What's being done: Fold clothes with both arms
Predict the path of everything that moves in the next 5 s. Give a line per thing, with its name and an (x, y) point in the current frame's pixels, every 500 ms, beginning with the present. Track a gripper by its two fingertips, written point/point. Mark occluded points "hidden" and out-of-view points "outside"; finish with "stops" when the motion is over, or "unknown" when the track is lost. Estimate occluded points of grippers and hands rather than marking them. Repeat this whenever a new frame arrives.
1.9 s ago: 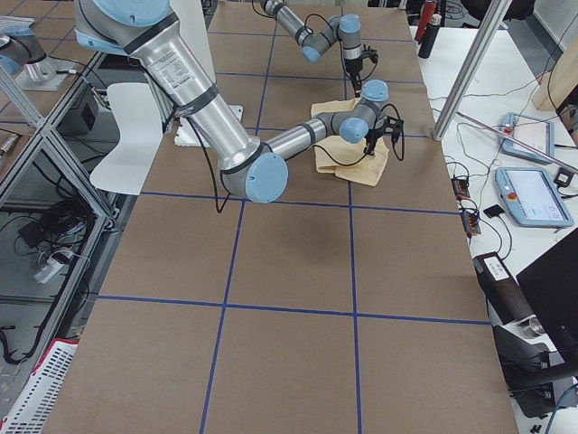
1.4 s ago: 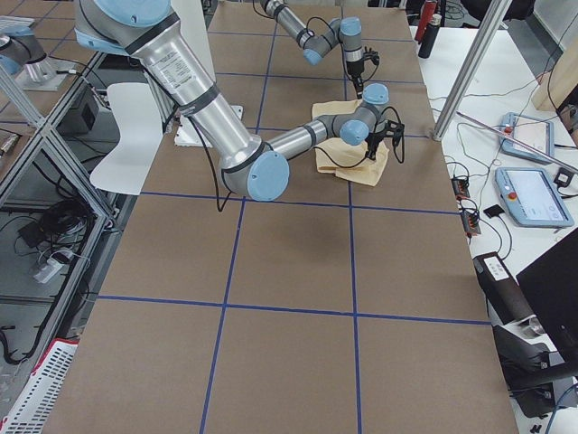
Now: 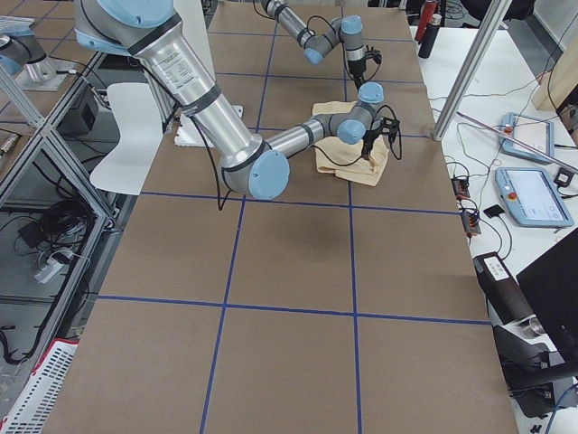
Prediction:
pale yellow shirt: (350, 143) (350, 143) (350, 143) (350, 143) (350, 143) (350, 143) (350, 143) (350, 143) (349, 143) (340, 146) (317, 154)
robot's left gripper: (361, 97)/(362, 100) (358, 86)/(363, 93) (357, 81)/(361, 88) stops
robot's right gripper: (370, 149)/(367, 159) (360, 139)/(356, 157) (332, 148)/(326, 167) (320, 155)/(315, 172) (323, 156)/(318, 172) (323, 157)/(318, 172) (323, 158)/(318, 173) (322, 162)/(319, 170) (320, 165)/(320, 165) (309, 156)/(309, 157) (282, 156)/(282, 157)

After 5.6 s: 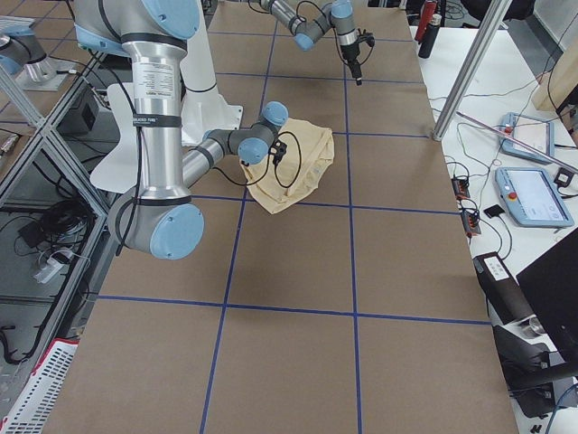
robot's left gripper: (355, 78)/(359, 85) (355, 78)/(359, 85) (343, 79)/(346, 85) (310, 90)/(313, 93) (281, 108)/(285, 111) (276, 113)/(280, 118) (278, 114)/(282, 118) (282, 114)/(286, 119) (284, 119)/(288, 124) stops
robot's right gripper: (244, 162)/(244, 163) (237, 157)/(235, 160) (264, 136)/(255, 151) (299, 128)/(288, 147) (307, 130)/(297, 149) stops

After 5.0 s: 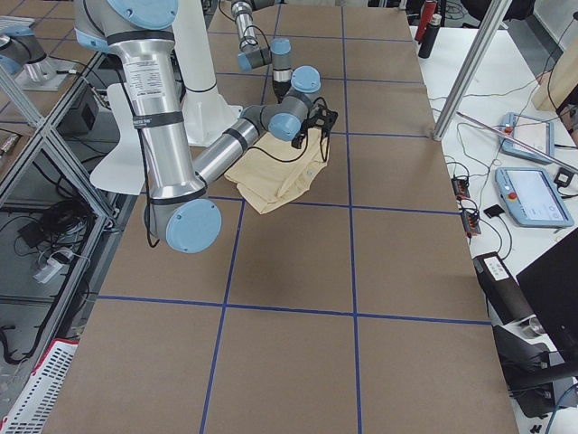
pale yellow shirt: (280, 165) (280, 165) (280, 165) (282, 164) (290, 159) (298, 153) (312, 146) (323, 141) stops
robot's left gripper: (284, 120)/(287, 125) (284, 121)/(287, 124) (284, 122)/(285, 123) (287, 119)/(287, 119) (307, 112)/(307, 112) (327, 114)/(327, 114) (348, 113)/(349, 114) (365, 114)/(365, 114) (371, 114)/(371, 114) (369, 103)/(373, 107) (355, 82)/(358, 87)

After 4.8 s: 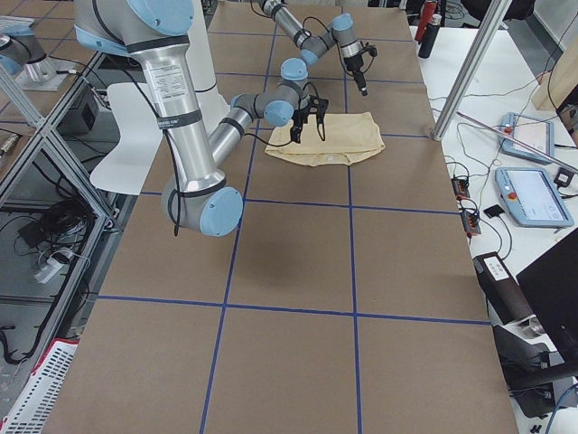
robot's left gripper: (361, 91)/(365, 96) (348, 72)/(350, 78) (344, 67)/(345, 73) (344, 67)/(345, 73) (344, 68)/(345, 74) stops
robot's right gripper: (305, 124)/(298, 142) (296, 128)/(297, 143) (291, 141)/(295, 155) (288, 146)/(293, 159) (287, 151)/(292, 164) (287, 156)/(292, 169) (291, 158)/(296, 172) (308, 143)/(313, 157) (327, 145)/(333, 159) (335, 151)/(342, 164) (339, 158)/(346, 171)

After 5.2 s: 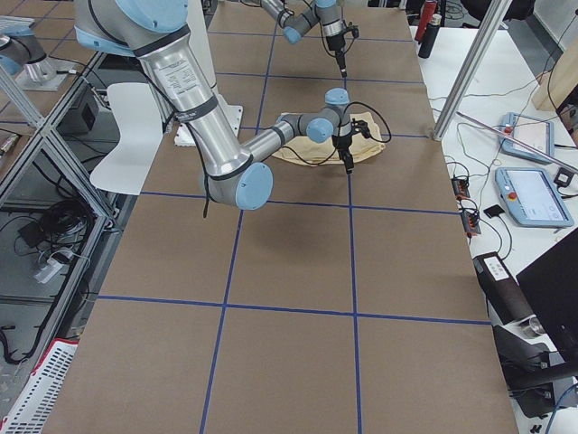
robot's left gripper: (343, 72)/(345, 78) (335, 79)/(337, 84) (306, 96)/(311, 99) (289, 110)/(295, 112) (286, 113)/(292, 116) (283, 115)/(289, 119) stops
robot's right gripper: (342, 160)/(348, 173) (342, 151)/(348, 166) (339, 145)/(345, 161) (330, 144)/(334, 162) (329, 143)/(331, 161) (329, 143)/(331, 161) (329, 143)/(331, 161) (328, 142)/(330, 160) (326, 141)/(327, 159) (312, 135)/(310, 152) (300, 134)/(293, 149)

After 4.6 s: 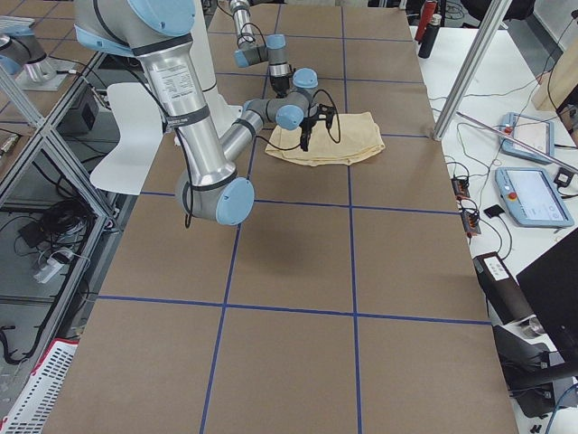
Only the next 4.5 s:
robot's right gripper: (309, 134)/(306, 151) (297, 135)/(289, 149) (290, 135)/(279, 148) (282, 140)/(271, 153) (285, 141)/(273, 153) (287, 141)/(275, 153) (287, 144)/(275, 156) (286, 145)/(276, 156) (285, 147)/(275, 156) (283, 149)/(277, 155)

